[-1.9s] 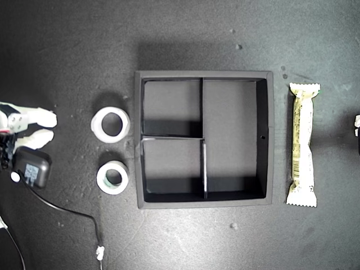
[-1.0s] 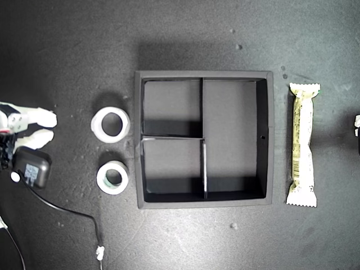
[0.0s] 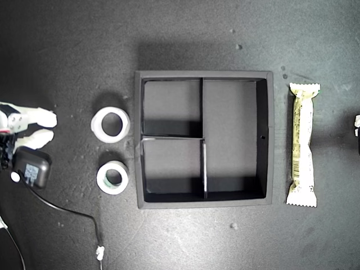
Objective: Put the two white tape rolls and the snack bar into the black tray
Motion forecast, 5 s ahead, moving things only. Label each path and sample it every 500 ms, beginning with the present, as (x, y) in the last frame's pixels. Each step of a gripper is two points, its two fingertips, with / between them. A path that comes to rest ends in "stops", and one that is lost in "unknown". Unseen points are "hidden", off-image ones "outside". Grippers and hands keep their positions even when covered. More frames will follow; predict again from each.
white tape roll: (111, 125) (111, 125) (111, 125) (111, 125) (111, 125) (109, 120) (127, 115) (149, 109) (172, 104) (170, 109) (178, 107)
yellow wrapped snack bar: (303, 145) (303, 145) (303, 145) (303, 145) (303, 145) (303, 145) (304, 145) (305, 145) (307, 145) (310, 163) (271, 197)
robot's left gripper: (43, 132)/(44, 128) (44, 132)/(44, 128) (49, 150)/(49, 150) (75, 156)/(80, 143) (93, 144)/(106, 126) (96, 138)/(107, 124) (96, 122)/(97, 121) (115, 122)/(116, 121) (156, 118)/(157, 117) (152, 124)/(154, 123) (161, 122)/(162, 121)
robot's right gripper: (358, 132)/(359, 130) (358, 126)/(358, 125) (345, 96)/(345, 96) (340, 90)/(340, 89) (348, 169)/(349, 155) (341, 167)/(340, 152) (343, 154)/(344, 134) (323, 155)/(309, 142) (309, 154)/(295, 144) (306, 171)/(302, 170) (260, 203)/(257, 202)

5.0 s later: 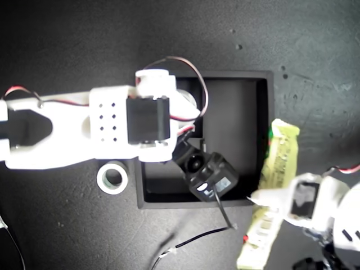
white tape roll: (178, 107) (173, 96) stops
white tape roll with green core: (112, 178) (112, 178) (112, 178) (112, 178) (112, 178) (111, 178) (108, 178) (106, 178) (99, 178) (92, 178) (84, 178)
yellow wrapped snack bar: (271, 197) (232, 170) (227, 152) (224, 145) stops
robot's left gripper: (161, 122)/(162, 121) (150, 122)/(165, 101) (110, 188)/(124, 166) (108, 205)/(114, 188) (113, 200)/(117, 184) (104, 201)/(109, 186) (103, 207)/(108, 193) (102, 206)/(106, 192) (101, 206)/(105, 191) (102, 199)/(104, 187) (85, 189)/(85, 187)
robot's right gripper: (260, 203)/(257, 202) (237, 181)/(221, 171) (313, 151)/(295, 135) outside outside (357, 180)/(356, 177) (357, 183)/(355, 181) (356, 183)/(355, 181) (356, 184)/(355, 181) (351, 188)/(350, 186) (344, 201)/(342, 199)

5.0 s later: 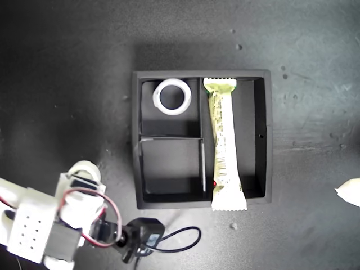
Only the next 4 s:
white tape roll with green core: (84, 178) (160, 187) (171, 164) hidden hidden (165, 181) stops
robot's left gripper: (85, 189)/(85, 187) (154, 198)/(155, 196) (158, 183)/(162, 174) (159, 185)/(178, 157) (59, 152)/(61, 144) (52, 150)/(52, 149) (49, 145)/(49, 145) (44, 142)/(44, 142) (43, 145)/(44, 141)
robot's right gripper: (344, 201)/(342, 199) (336, 190)/(335, 189) (356, 204)/(355, 204) outside outside (344, 141)/(344, 141) (340, 129)/(340, 129) (354, 133)/(354, 133) (354, 134)/(354, 134)

